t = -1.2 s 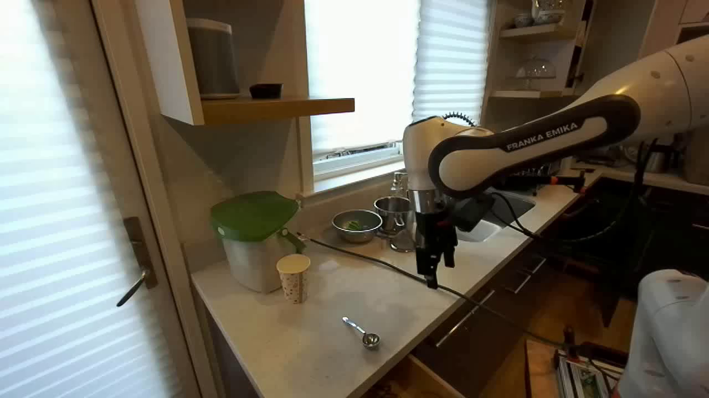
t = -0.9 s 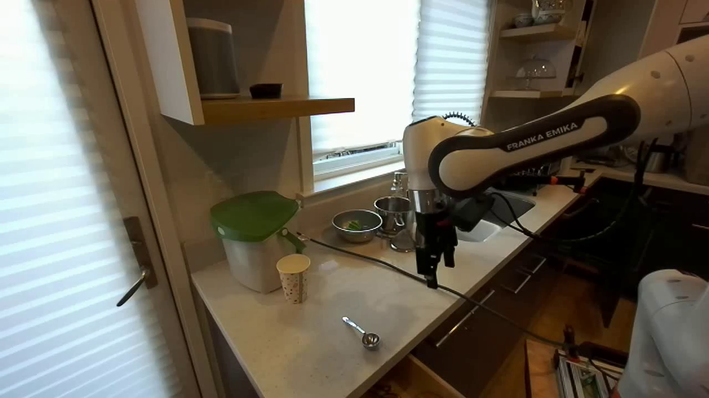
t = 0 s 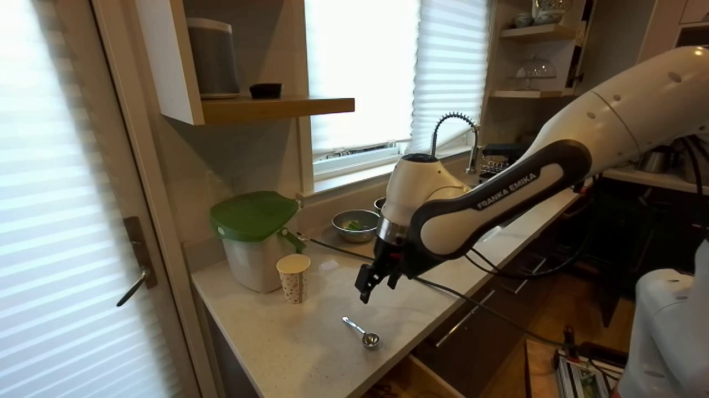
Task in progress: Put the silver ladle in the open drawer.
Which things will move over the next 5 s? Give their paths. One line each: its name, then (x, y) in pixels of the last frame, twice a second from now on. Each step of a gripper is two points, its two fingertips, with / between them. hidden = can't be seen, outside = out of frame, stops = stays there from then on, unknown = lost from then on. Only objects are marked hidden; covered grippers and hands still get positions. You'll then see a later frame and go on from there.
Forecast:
silver ladle: (362, 334) (362, 334) (362, 335) (365, 341) (370, 363) hidden hidden hidden hidden hidden hidden
gripper: (391, 286)/(366, 300) (373, 315)/(349, 330) (356, 328)/(345, 334) (358, 342)/(357, 342) (367, 363)/(367, 364) outside outside outside outside outside outside

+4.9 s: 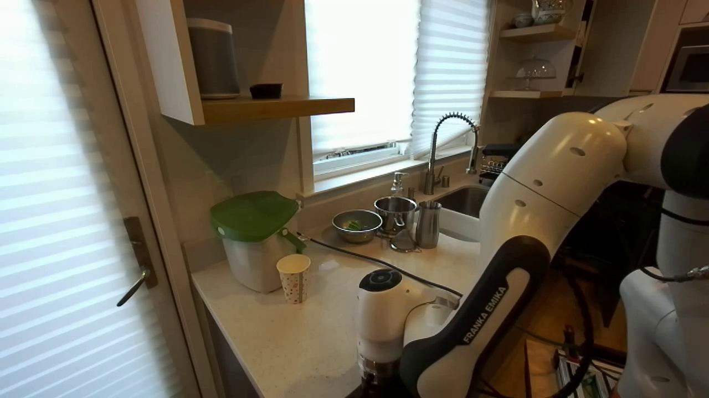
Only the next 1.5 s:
gripper: outside (410, 394)/outside (417, 344)/(387, 376) (417, 316)/(388, 348)

